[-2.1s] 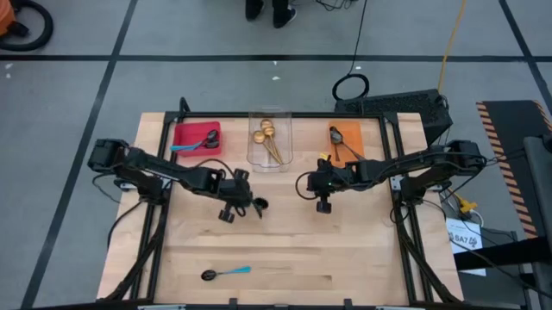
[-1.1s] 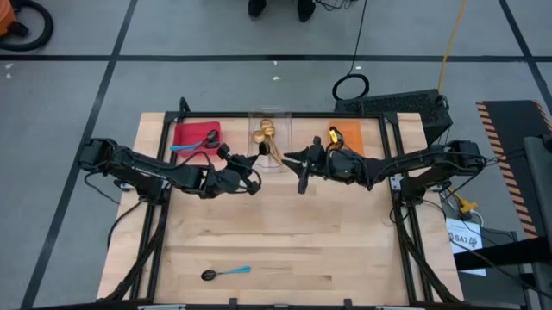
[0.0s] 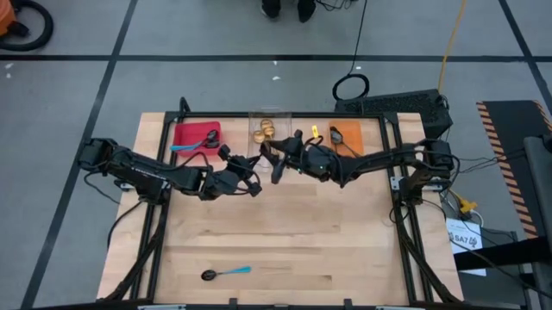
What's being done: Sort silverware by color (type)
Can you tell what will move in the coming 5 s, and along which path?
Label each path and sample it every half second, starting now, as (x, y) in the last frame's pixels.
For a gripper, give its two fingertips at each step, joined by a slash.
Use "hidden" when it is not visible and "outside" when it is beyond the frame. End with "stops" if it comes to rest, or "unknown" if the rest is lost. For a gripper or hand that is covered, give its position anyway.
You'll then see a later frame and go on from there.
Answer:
dark metal spoon: (259, 156) (265, 160) (277, 170) (323, 177) (310, 170) (300, 166) (295, 164) (292, 159) (290, 150) (289, 142) (289, 141)
robot's left gripper: (260, 157)/(260, 158) (260, 156)/(261, 157) (267, 164)/(270, 171) (283, 177)/(282, 185) (293, 168)/(292, 174) (294, 168)/(293, 176) (295, 165)/(294, 177) (294, 166)/(294, 175) (295, 167)/(295, 167) (291, 147)/(292, 147) (290, 146)/(291, 146)
robot's right gripper: (260, 148)/(265, 141) (262, 144)/(263, 143) (274, 155)/(274, 154) (313, 169)/(313, 169) (304, 163)/(304, 163) (295, 157)/(295, 157) (291, 157)/(291, 156) (290, 154)/(290, 154) (291, 151)/(292, 147) (295, 139)/(301, 128) (284, 137)/(291, 132)

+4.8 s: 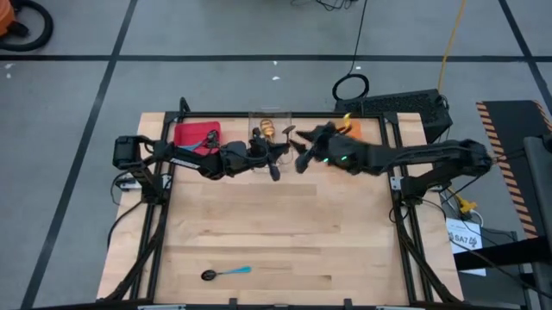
dark metal spoon: (288, 140) (289, 141) (288, 137) (292, 133) (309, 129) (333, 139) (350, 148) (351, 152) (349, 150) stops
robot's left gripper: (290, 145)/(290, 146) (290, 144)/(290, 145) (292, 141)/(292, 141) (293, 141)/(295, 146) (289, 137)/(293, 146) (276, 124)/(281, 133) (258, 99)/(265, 107) (240, 84)/(247, 91) (233, 78)/(240, 84) stops
robot's right gripper: (291, 138)/(297, 131) (286, 134)/(293, 129) (287, 129)/(289, 128) (287, 129)/(288, 129) (308, 113)/(309, 113) (326, 117)/(326, 117) (348, 142)/(348, 141) (347, 152)/(347, 152) (349, 149)/(349, 149) (345, 144)/(345, 144) (345, 144)/(349, 143)

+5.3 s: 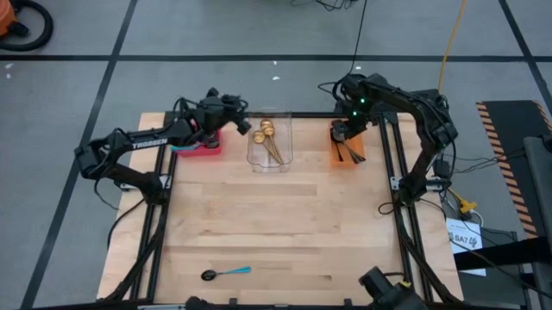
robot's left gripper: (241, 96)/(248, 103) (259, 138)/(263, 147) (252, 189)/(255, 199) (239, 236)/(240, 247) (224, 268)/(225, 279) (217, 272)/(218, 283) (216, 268)/(217, 279) stops
robot's right gripper: (346, 141)/(350, 140) (335, 120)/(338, 118) (327, 124)/(329, 121) (317, 170)/(317, 166) (310, 203)/(310, 198) (294, 239)/(293, 234) (269, 254)/(268, 248) (244, 267)/(243, 261) (226, 273)/(225, 267) (230, 274)/(230, 268) (232, 273)/(231, 262)

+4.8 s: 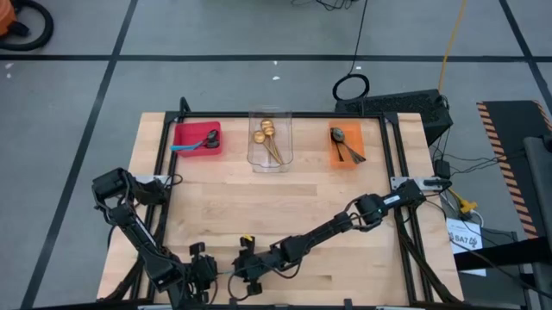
blue-handled spoon: (225, 273) (225, 272) (226, 270) (240, 259) (261, 234) (273, 228) (295, 228) (311, 223) (313, 213) (308, 204) (308, 204)
robot's left gripper: (216, 268)/(216, 279) (218, 262)/(219, 273) (221, 259)/(222, 269) (218, 243)/(220, 254) (220, 233)/(222, 244) (226, 206)/(230, 216) (240, 193)/(241, 204) (270, 220)/(268, 232) (300, 200)/(301, 214) (305, 200)/(305, 214) (311, 197)/(312, 211)
robot's right gripper: (231, 275)/(231, 266) (234, 272)/(233, 261) (236, 266)/(236, 262) (249, 255)/(249, 253) (271, 230)/(270, 228) (276, 224)/(275, 222) (291, 222)/(291, 220) (316, 214)/(316, 213) (311, 206)/(311, 204) (311, 200)/(311, 198) (311, 200)/(311, 198)

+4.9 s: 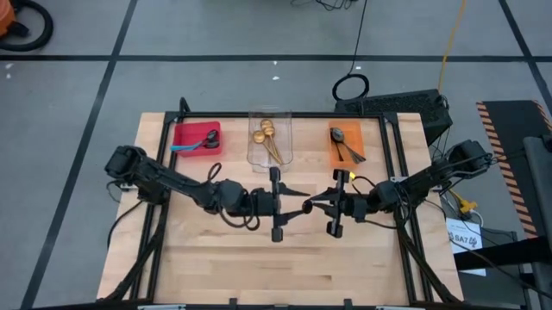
blue-handled spoon: (308, 204) (308, 203) (309, 198) hidden hidden (191, 120) (190, 133) (194, 137) (196, 137) (197, 139) (197, 142)
robot's left gripper: (311, 196)/(311, 210) (313, 192)/(314, 206) (314, 198)/(314, 199) (310, 187)/(310, 187) (238, 128)/(238, 128) (199, 116)/(199, 116) (194, 131)/(194, 131) (196, 137)/(196, 137) stops
robot's right gripper: (311, 200)/(311, 198) (311, 200)/(311, 198) (310, 200)/(311, 197) (310, 185)/(314, 174) (302, 160)/(307, 153) (292, 152)/(294, 146) stops

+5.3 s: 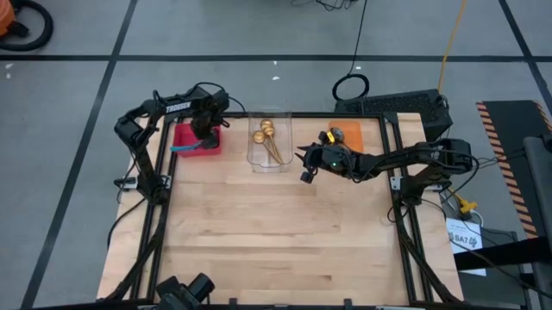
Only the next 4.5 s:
robot's left gripper: (198, 137)/(199, 139) (208, 134)/(209, 136) (242, 149)/(243, 151) (258, 188)/(257, 191) (265, 193)/(265, 196) (259, 195)/(258, 198) (233, 168)/(233, 171) (215, 170)/(215, 173) (207, 170)/(207, 173) (208, 168)/(208, 171)
robot's right gripper: (294, 152)/(296, 148) (291, 153)/(293, 148) (287, 164)/(289, 159) (283, 193)/(282, 188) (304, 196)/(303, 190) (330, 185)/(329, 179) (333, 184)/(331, 178) (341, 180)/(340, 174) (352, 183)/(351, 177) (354, 185)/(352, 179)

